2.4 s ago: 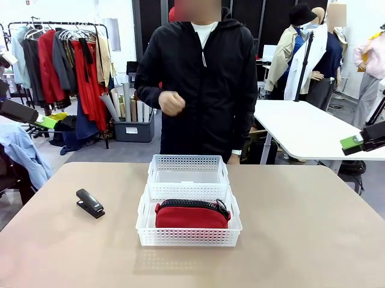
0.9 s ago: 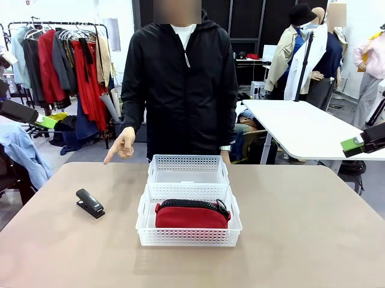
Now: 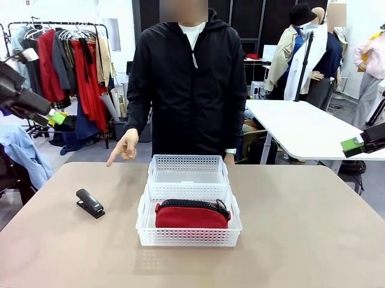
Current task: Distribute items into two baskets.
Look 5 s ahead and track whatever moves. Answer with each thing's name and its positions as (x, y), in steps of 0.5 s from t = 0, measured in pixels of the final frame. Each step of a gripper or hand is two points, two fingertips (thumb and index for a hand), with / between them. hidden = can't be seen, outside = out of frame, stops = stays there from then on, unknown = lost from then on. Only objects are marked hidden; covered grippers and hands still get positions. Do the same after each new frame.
hand on the left: (130, 154)/(108, 166) (132, 153)/(109, 163) (134, 153)/(111, 164) (133, 153)/(111, 164) (133, 153)/(110, 163) (133, 153)/(110, 163) (132, 153)/(110, 164) (132, 153)/(111, 164) (141, 156)/(124, 165) (155, 161)/(147, 167) outside
robot's left gripper: (61, 121)/(47, 122) (70, 127)/(43, 128) (83, 137)/(53, 141) (101, 140)/(72, 149) (97, 160)/(69, 169) (98, 171)/(70, 181) (103, 182)/(77, 193) (103, 191)/(78, 203) (104, 195)/(80, 207) (101, 200)/(81, 210) (95, 206)/(86, 211)

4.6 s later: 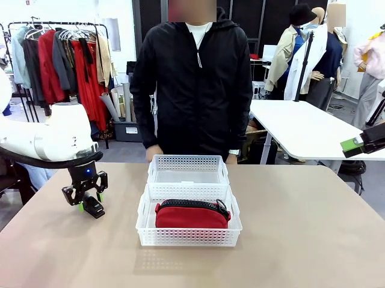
black stapler: (90, 203) (91, 203) (90, 203) (71, 179) (55, 164) (52, 160) (52, 161) (52, 161) (52, 161) (57, 157) (65, 151)
hand on the left: (158, 162)/(151, 167) outside outside outside outside outside outside (196, 106)/(193, 113) (196, 125)/(187, 139) stops
robot's left gripper: (99, 202)/(81, 211) (95, 206)/(86, 211) (95, 205)/(85, 209) (78, 180)/(66, 183) (63, 164)/(50, 165) (60, 162)/(48, 163) (61, 162)/(48, 163) (61, 162)/(48, 163) (61, 162)/(48, 163) (61, 162)/(48, 163) (69, 154)/(57, 155)

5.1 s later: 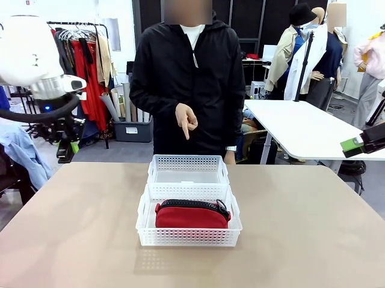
black stapler: (66, 149) (94, 141) (118, 140) (142, 146) (164, 149) (177, 158) (186, 165) (187, 173) (187, 181) stops
robot's left gripper: (73, 151)/(62, 152) (100, 144)/(91, 142) (125, 140)/(116, 137) (153, 152)/(147, 148) (170, 153)/(164, 149) (184, 164)/(179, 160) (192, 169)/(187, 165) (192, 177)/(188, 172) (191, 185)/(187, 181) (189, 186)/(185, 182) (191, 186)/(183, 177)

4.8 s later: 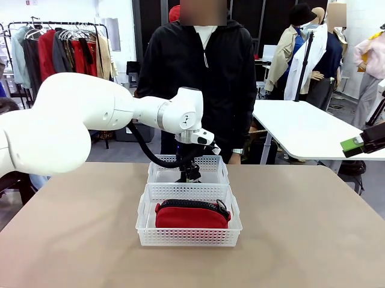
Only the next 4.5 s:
robot's left gripper: (190, 186)/(184, 179) (192, 183)/(183, 172) (191, 174)/(181, 163) (191, 175)/(181, 164) (191, 175)/(181, 164) (190, 170)/(179, 160) (157, 137)/(141, 133) (123, 128)/(104, 130) (95, 132)/(76, 141) (76, 128)/(63, 137)

